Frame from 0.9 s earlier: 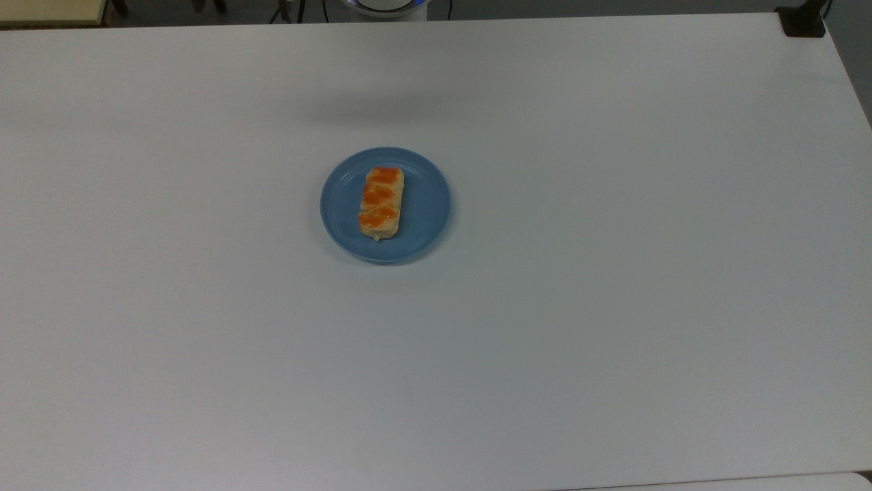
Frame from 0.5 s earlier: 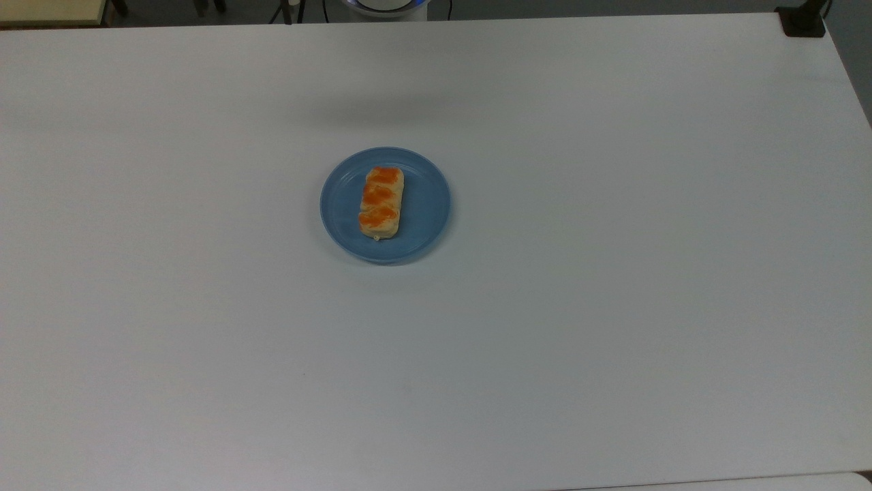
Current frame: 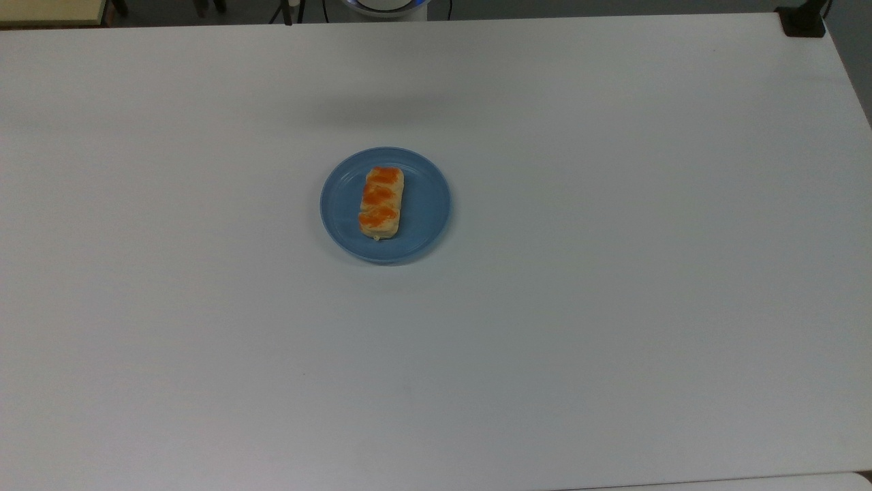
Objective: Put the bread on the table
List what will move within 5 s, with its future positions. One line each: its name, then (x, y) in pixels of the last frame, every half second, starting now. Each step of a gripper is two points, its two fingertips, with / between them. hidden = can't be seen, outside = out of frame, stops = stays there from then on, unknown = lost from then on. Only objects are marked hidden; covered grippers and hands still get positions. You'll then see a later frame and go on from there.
toasted bread roll: (381, 203) (381, 203) (381, 203) (381, 203) (381, 203) (390, 203) (482, 179) (538, 180) stops
black robot gripper: (222, 12)/(289, 25) (231, 35)/(301, 46) (268, 116)/(343, 121) (329, 184)/(396, 193) (348, 220)/(406, 232) (374, 224)/(402, 229) (467, 199)/(493, 204) (525, 200)/(551, 204) (520, 203)/(559, 209) (508, 196)/(565, 205) (455, 140)/(521, 161)

